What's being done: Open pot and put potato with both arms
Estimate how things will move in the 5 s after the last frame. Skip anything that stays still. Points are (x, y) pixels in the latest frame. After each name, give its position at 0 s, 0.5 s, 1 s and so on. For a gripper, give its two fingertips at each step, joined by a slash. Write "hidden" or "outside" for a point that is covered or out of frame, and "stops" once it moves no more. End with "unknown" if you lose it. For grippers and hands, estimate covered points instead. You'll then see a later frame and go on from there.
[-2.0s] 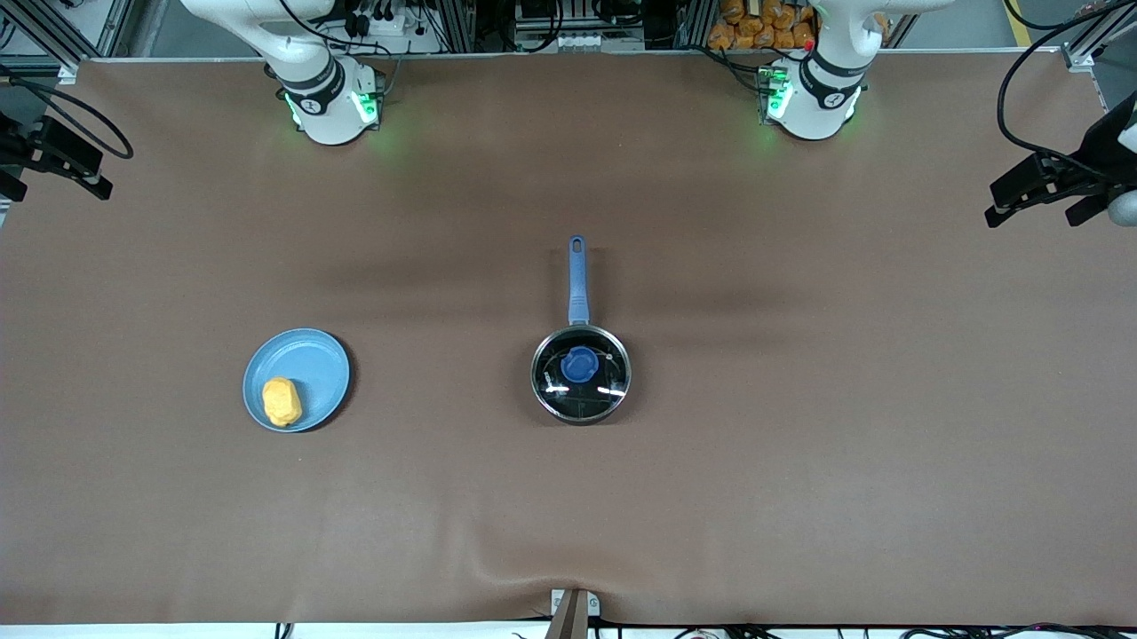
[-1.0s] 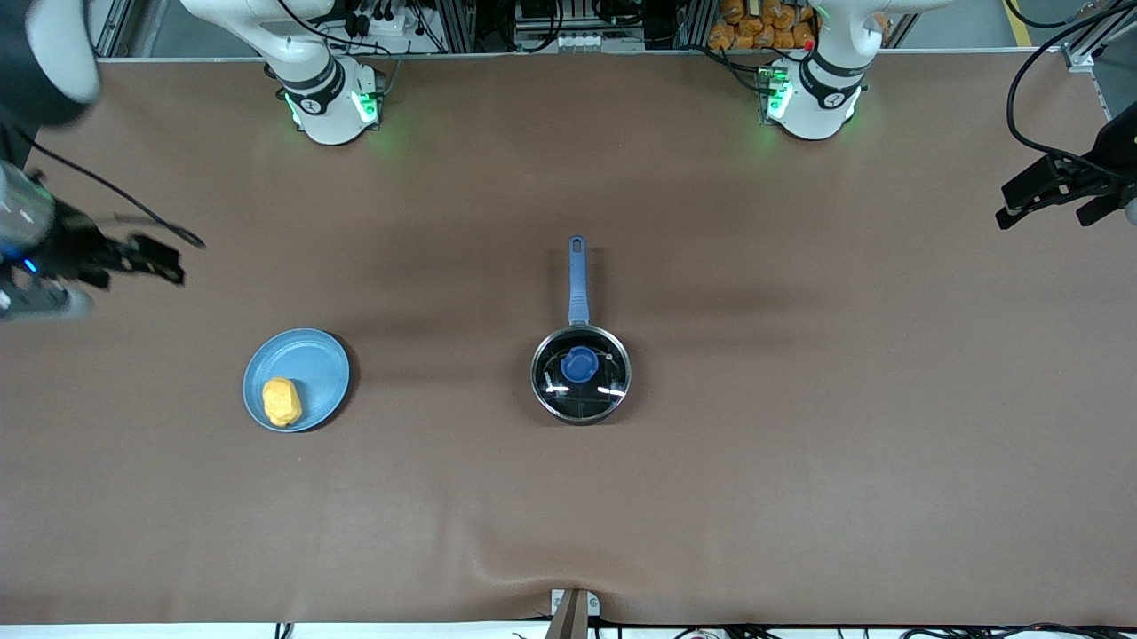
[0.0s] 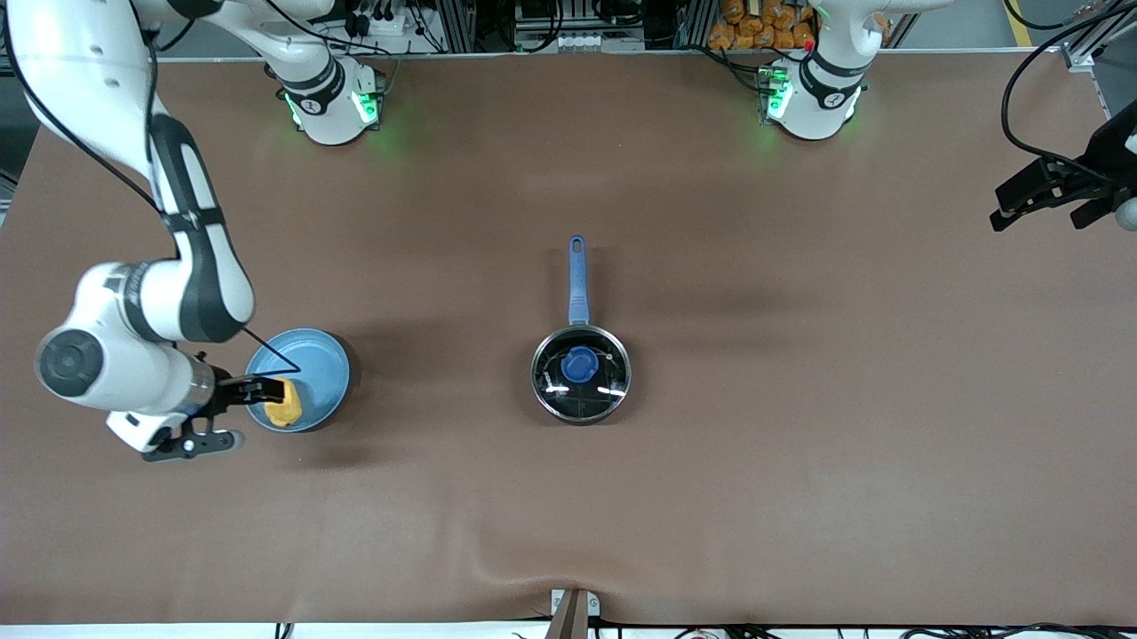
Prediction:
yellow potato: (281, 401) (281, 401) (281, 401) (275, 405) (269, 410) (253, 408) (255, 397) (274, 391) (290, 387) (302, 384) (322, 379)
robot's left gripper: (997, 226)/(1071, 222) (996, 226)/(1070, 222) (976, 231)/(1048, 226) (855, 272)/(920, 263) (718, 306)/(778, 291) (621, 326)/(677, 311) (574, 355)/(626, 340) (559, 369)/(609, 355) (555, 373)/(603, 359) (557, 375)/(603, 362) (562, 376)/(593, 366)
robot's right gripper: (226, 406)/(278, 397) (254, 412)/(302, 404) (261, 410)/(307, 402) (267, 411)/(296, 404) (257, 418)/(286, 412) (239, 417)/(271, 409) (244, 404)/(276, 396) (261, 397)/(293, 391) (286, 392)/(318, 388) (294, 391)/(325, 387) (309, 387)/(340, 385)

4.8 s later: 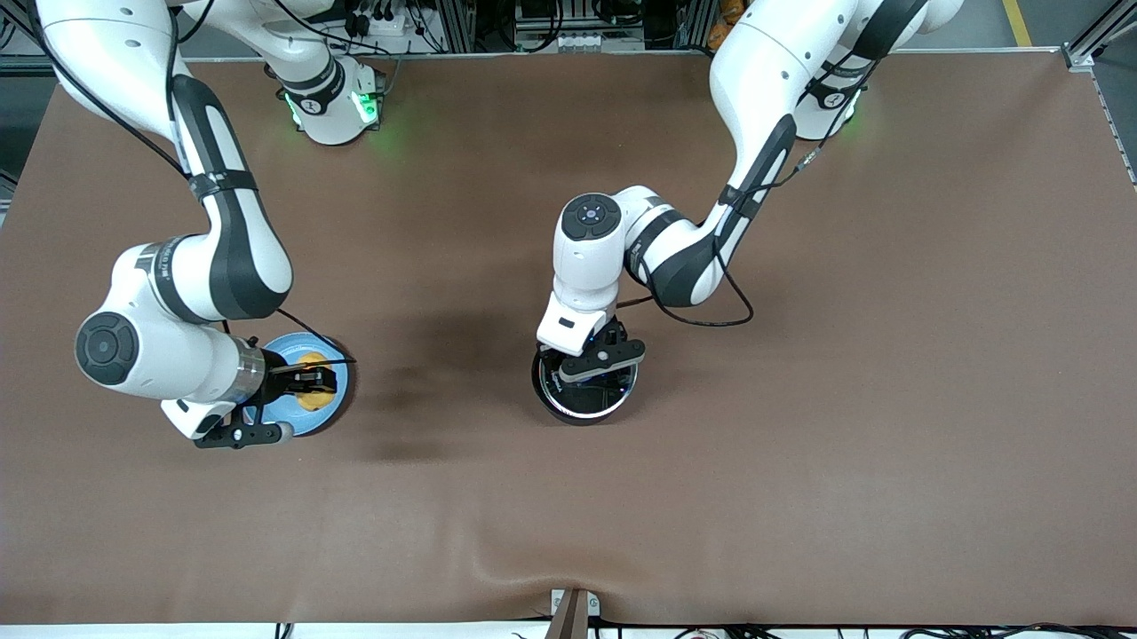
yellow potato: (311, 382) (347, 374) (429, 360) (502, 363) (551, 372) (572, 374) (582, 374) stops
glass lid with blue knob: (588, 369) (591, 374) (655, 362) (765, 336) (856, 322) (859, 348) (839, 375) (831, 385) stops
robot's left gripper: (563, 375)/(593, 367) (561, 383)/(592, 373) (618, 380)/(651, 366) (751, 342)/(785, 331) (846, 324)/(879, 320) (841, 360)/(871, 356) (824, 382)/(852, 379) (817, 391)/(846, 388) (813, 394)/(858, 390) (862, 359)/(913, 355) (930, 286)/(991, 283)
robot's right gripper: (302, 389)/(332, 386) (330, 381)/(361, 380) (408, 362)/(439, 363) (495, 372)/(527, 370) (539, 382)/(570, 379) (562, 378)/(592, 376) (571, 378)/(600, 377) (567, 383)/(601, 381) (557, 388)/(607, 386) (475, 346)/(533, 351) (307, 336)/(372, 342)

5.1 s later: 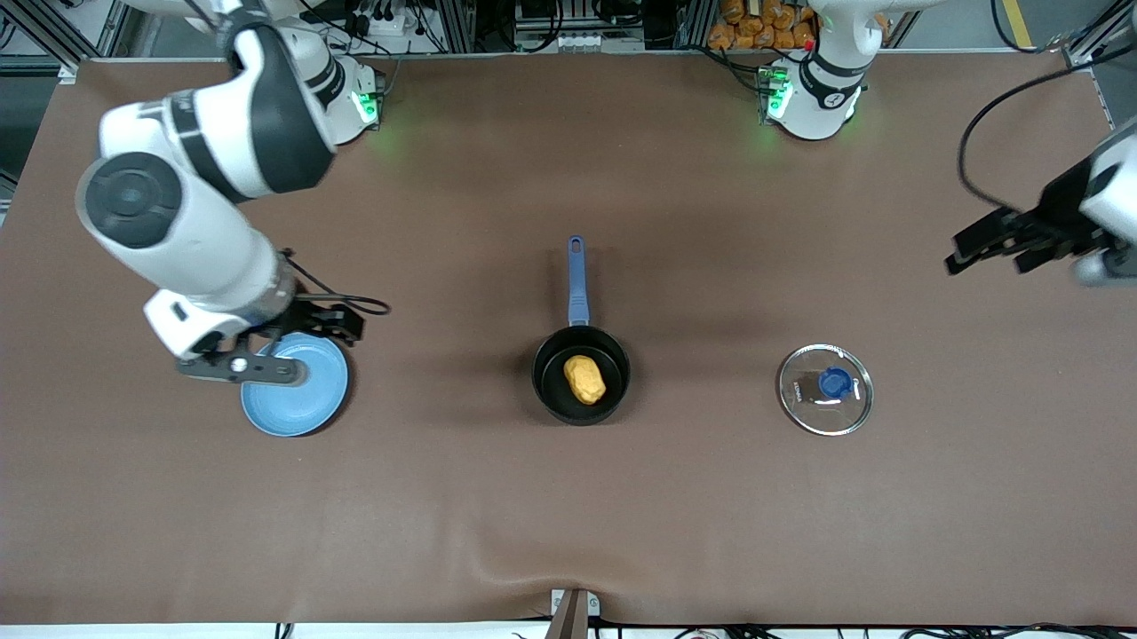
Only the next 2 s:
robot's left gripper: (953, 268)/(1017, 266) (991, 246)/(1062, 242) (1009, 243)/(1083, 238) (996, 239)/(1078, 235) (1011, 240)/(1093, 234)
robot's right gripper: (281, 334)/(346, 339) (202, 310)/(264, 315) (164, 278)/(226, 281) (145, 234)/(209, 236) (136, 219)/(202, 221)

